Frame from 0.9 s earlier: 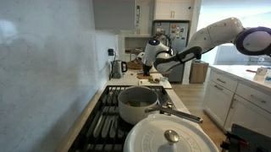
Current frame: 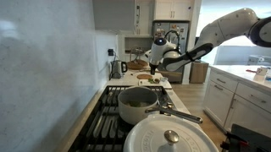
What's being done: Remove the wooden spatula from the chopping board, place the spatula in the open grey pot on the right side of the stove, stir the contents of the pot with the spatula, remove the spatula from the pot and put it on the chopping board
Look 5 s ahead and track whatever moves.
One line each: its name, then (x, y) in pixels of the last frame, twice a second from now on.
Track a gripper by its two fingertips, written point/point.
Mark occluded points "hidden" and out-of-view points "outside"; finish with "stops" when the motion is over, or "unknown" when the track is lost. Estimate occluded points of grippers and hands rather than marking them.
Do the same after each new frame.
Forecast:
gripper: (151, 73)/(151, 74) (155, 76)/(155, 76) (155, 79)/(155, 79) (155, 81)/(155, 82) (153, 80)/(153, 81) (151, 81)/(151, 81) (150, 82)/(150, 82) (148, 83)/(148, 83) (148, 82)/(148, 82) (147, 80)/(147, 85) (138, 75)/(139, 83)

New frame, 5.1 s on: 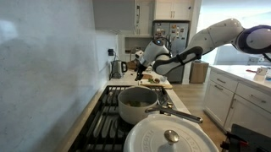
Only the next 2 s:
gripper: (135, 71)/(136, 80) (133, 62)/(134, 71) (135, 57)/(137, 65) (144, 53)/(148, 60) (151, 50)/(156, 57)

